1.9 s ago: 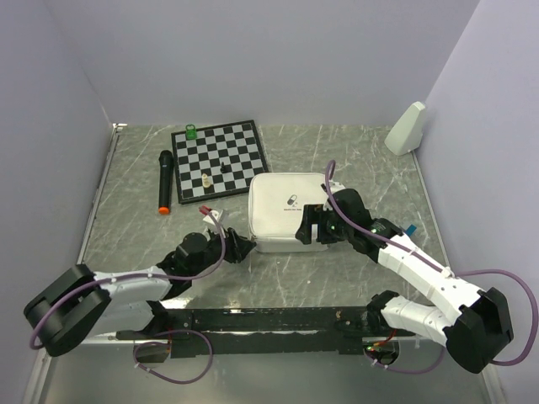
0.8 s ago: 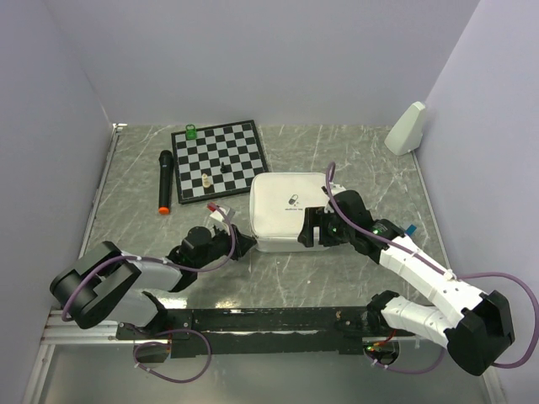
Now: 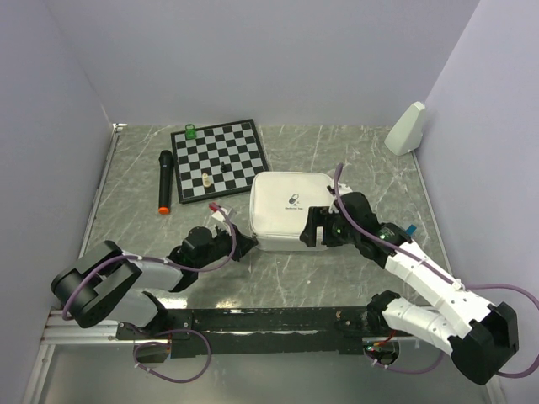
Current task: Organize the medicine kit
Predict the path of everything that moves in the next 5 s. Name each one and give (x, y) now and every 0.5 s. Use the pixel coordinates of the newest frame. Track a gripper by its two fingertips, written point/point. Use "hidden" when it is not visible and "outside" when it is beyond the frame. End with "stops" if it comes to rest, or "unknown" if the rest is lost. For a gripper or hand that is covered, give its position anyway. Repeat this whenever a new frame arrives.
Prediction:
robot's left gripper: (257, 241)/(257, 241) (272, 254)/(272, 254) (286, 262)/(286, 262) (277, 260)/(277, 260) (258, 251)/(258, 251) (249, 252)/(258, 256) (270, 249)/(282, 256) (273, 245)/(282, 249) (262, 244)/(277, 248) (265, 244)/(281, 249) (274, 246)/(279, 247)
robot's right gripper: (301, 237)/(324, 235) (307, 244)/(331, 248) (304, 247)/(324, 254) (306, 243)/(312, 246) (309, 243)/(310, 244) (308, 242)/(318, 246) (309, 243)/(320, 247) (309, 244)/(321, 248) (311, 238)/(325, 242) (308, 229)/(322, 233) (308, 228)/(322, 232)

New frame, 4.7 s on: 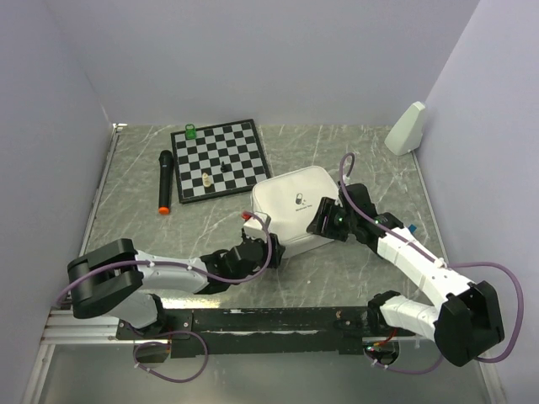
robot's left gripper: (269, 243)/(284, 247) (276, 246)/(277, 247) (274, 246)/(274, 246) (277, 252)/(277, 252) (301, 257)/(301, 257) (310, 258)/(310, 258) (302, 258)/(302, 258) (290, 253)/(290, 253) (286, 254)/(296, 260) (290, 249)/(309, 258) (292, 244)/(312, 249)
robot's right gripper: (308, 229)/(322, 233) (307, 228)/(321, 232) (307, 228)/(321, 232) (309, 236)/(329, 243) (304, 242)/(322, 251) (310, 246)/(315, 249) (311, 246)/(311, 246) stops

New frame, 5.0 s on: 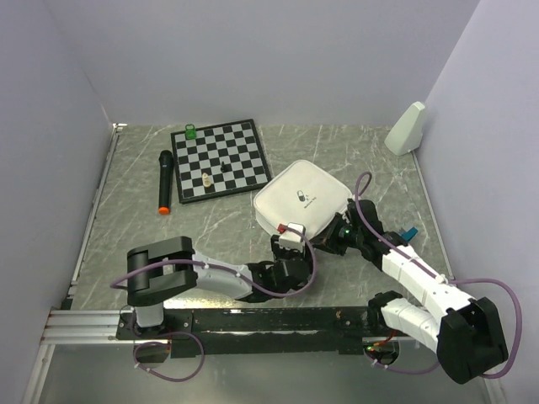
robot's left gripper: (292, 244)/(311, 248) (279, 247)/(300, 249) (258, 210)/(278, 208) (256, 210)/(271, 209) (261, 211)/(269, 210) (267, 221)/(276, 220) (267, 222)/(275, 220) (266, 222)/(275, 220) (264, 222)/(273, 220) (264, 222)/(273, 220) (262, 221)/(269, 220)
robot's right gripper: (310, 244)/(310, 244) (310, 244)/(310, 245) (309, 244)/(312, 246) (306, 250)/(308, 251) (306, 254)/(313, 258) (317, 247)/(328, 248) (320, 244)/(327, 245) (319, 244)/(326, 245) (319, 246)/(323, 246) stops

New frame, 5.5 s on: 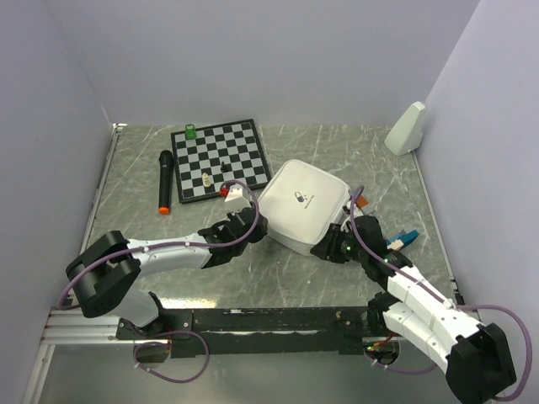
white zippered medicine case: (303, 207) (303, 207) (303, 207) (302, 207) (302, 207) (303, 207) (295, 204) (293, 204) (292, 204) (290, 204) (288, 205)
robot's left gripper: (260, 222)/(265, 220) (260, 221)/(265, 220) (260, 221)/(265, 220) (251, 218)/(261, 217) (251, 218)/(266, 218) (268, 232)/(281, 233) (256, 219)/(270, 219) (261, 235)/(281, 236) (267, 243)/(292, 240) (254, 246)/(273, 242) (235, 248)/(258, 242)
robot's right gripper: (311, 250)/(318, 251) (312, 251)/(325, 253) (314, 250)/(325, 251) (310, 238)/(331, 239) (325, 223)/(343, 231) (326, 223)/(330, 226) (309, 228)/(312, 230) (306, 233)/(318, 237) (316, 226)/(330, 231) stops

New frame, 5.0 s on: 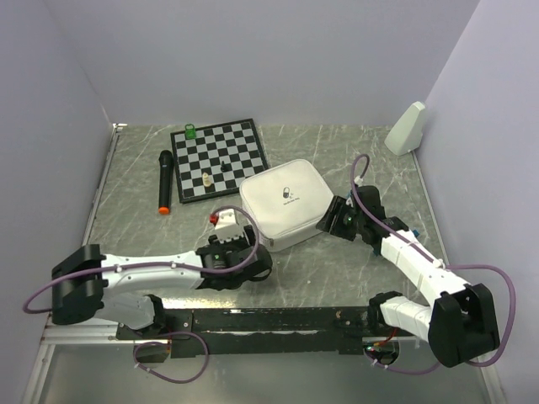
robot's left gripper: (234, 248)/(255, 242) (259, 243)/(283, 240) (256, 243)/(279, 241) (253, 244)/(275, 242) (254, 244)/(275, 241) (226, 245)/(244, 240) (256, 242)/(280, 240) (261, 245)/(274, 244) (230, 242)/(250, 238) (259, 240)/(282, 238) (262, 243)/(269, 242)
robot's right gripper: (317, 225)/(331, 231) (313, 226)/(327, 232) (319, 216)/(334, 224) (330, 214)/(332, 216) stops

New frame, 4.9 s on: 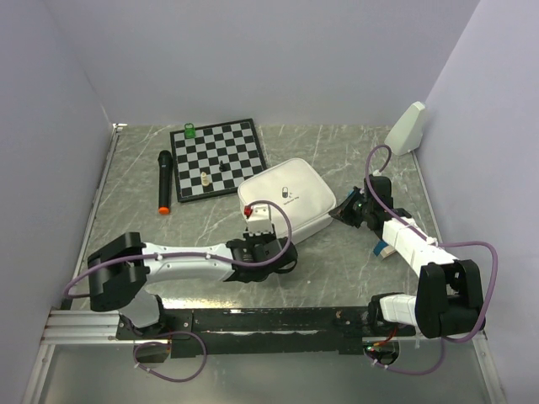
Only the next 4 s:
robot's left gripper: (264, 242)/(272, 241) (228, 246)/(242, 243) (258, 241)/(279, 243) (265, 241)/(272, 242) (252, 239)/(253, 239) (252, 241)/(267, 243) (257, 241)/(274, 242) (264, 240)/(275, 238) (252, 242)/(259, 241)

